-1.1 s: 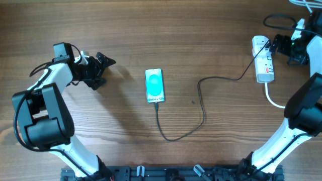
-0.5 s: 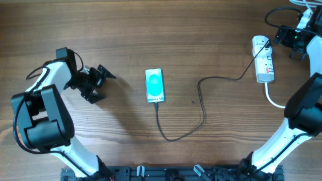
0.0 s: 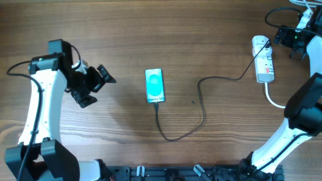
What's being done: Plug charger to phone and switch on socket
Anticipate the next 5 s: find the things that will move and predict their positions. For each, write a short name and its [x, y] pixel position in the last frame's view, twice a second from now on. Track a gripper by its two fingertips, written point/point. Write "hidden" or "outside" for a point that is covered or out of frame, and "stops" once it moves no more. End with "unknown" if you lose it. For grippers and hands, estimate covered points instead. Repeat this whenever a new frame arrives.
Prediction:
robot's left gripper: [98, 99]/[115, 81] [116, 102]/[140, 92] [116, 102]/[140, 93] [116, 102]/[140, 93] [116, 102]/[140, 93] [117, 104]/[140, 95] [107, 51]/[129, 45] [91, 82]/[114, 80] [88, 90]/[112, 93] [90, 90]/[113, 93] [96, 96]/[117, 96]
robot's right gripper: [276, 37]/[299, 44] [276, 37]/[299, 44] [276, 37]/[299, 44] [276, 37]/[299, 44] [308, 7]/outside outside outside outside outside [302, 96]/outside [282, 87]/[318, 98]

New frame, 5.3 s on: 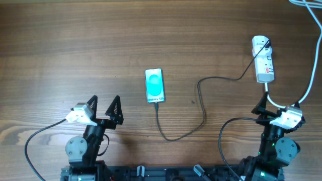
robot's left gripper: [96, 96]/[118, 97] [98, 96]/[119, 97] [97, 96]/[119, 97] [97, 96]/[119, 97] [100, 94]/[125, 100] [104, 95]/[130, 103] [101, 94]/[127, 101] [94, 94]/[121, 99] stops
robot's right gripper: [267, 93]/[296, 102] [248, 91]/[277, 94] [235, 92]/[264, 91] [234, 92]/[263, 91] [232, 93]/[260, 90] stops

